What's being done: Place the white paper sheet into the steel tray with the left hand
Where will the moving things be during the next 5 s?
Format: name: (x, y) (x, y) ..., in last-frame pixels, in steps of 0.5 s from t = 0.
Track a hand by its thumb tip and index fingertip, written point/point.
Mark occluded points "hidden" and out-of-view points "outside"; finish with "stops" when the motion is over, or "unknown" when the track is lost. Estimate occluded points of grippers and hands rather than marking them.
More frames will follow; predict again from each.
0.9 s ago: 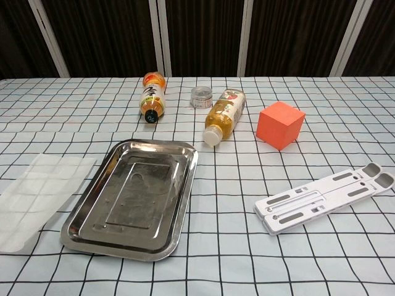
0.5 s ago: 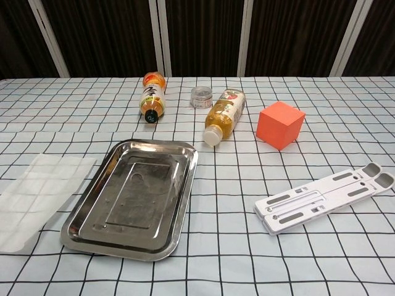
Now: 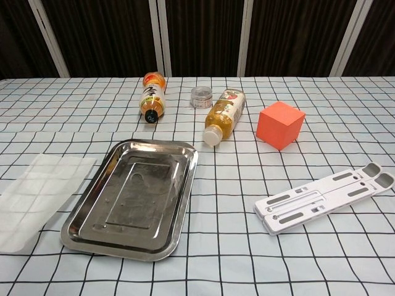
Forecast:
white paper sheet: (35, 197) (35, 197) (35, 197) (37, 196) (46, 188) (45, 187) (49, 154) (111, 100) (134, 152) (141, 183) (140, 193)
left robot hand: outside (0, 207)/(0, 194) (0, 215)/(0, 204) (0, 219)/(0, 212) (0, 220)/(0, 216) (0, 211)/(0, 207) (0, 122)/(0, 119) (71, 41)/(72, 36) (90, 122)/(91, 120) (96, 174)/(106, 167) (79, 201)/(120, 140)

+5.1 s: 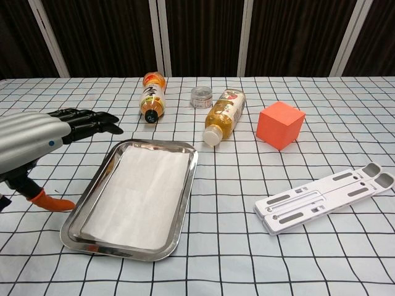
left robot hand: (75, 206)/(123, 132) (54, 203)/(104, 127) (66, 194)/(114, 161) (90, 204)/(137, 181) (91, 221)/(138, 202) (84, 222)/(128, 207) (81, 223)/(126, 210) (81, 220)/(125, 208) (75, 218)/(120, 207) (70, 212)/(117, 193) (62, 194)/(120, 144)

